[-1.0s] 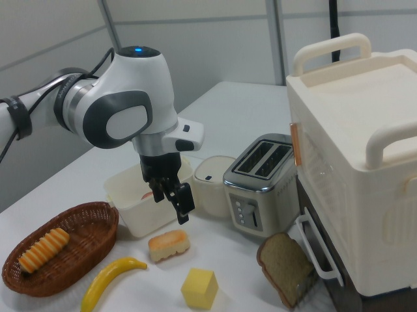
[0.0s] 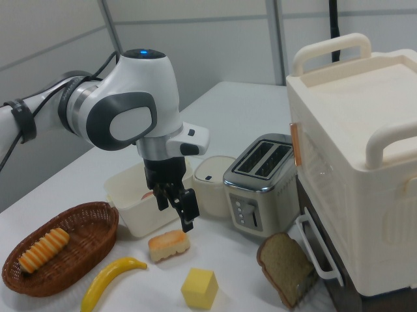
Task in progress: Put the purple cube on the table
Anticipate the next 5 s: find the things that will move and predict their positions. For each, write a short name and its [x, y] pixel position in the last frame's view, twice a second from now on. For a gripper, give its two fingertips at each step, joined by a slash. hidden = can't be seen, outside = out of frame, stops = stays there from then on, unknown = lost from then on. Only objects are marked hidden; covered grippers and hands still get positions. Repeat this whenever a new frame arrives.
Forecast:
purple cube: hidden hidden hidden hidden hidden hidden hidden hidden [180, 259] [163, 262] [162, 280]
gripper: [188, 230]/[166, 210] [207, 266]/[180, 247] outside outside outside outside [246, 311]/[222, 299] [189, 261]/[173, 253] [194, 260]/[179, 252] [158, 255]/[144, 249] [166, 260]/[146, 250]

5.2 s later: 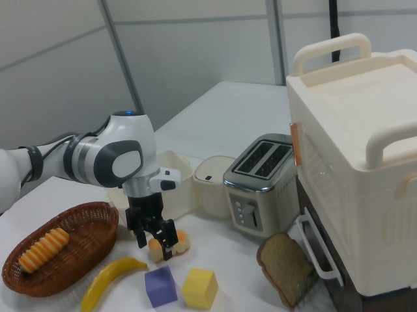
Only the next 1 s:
gripper: [168, 258]/[145, 247] [174, 225]/[151, 211] [180, 216]/[157, 197]

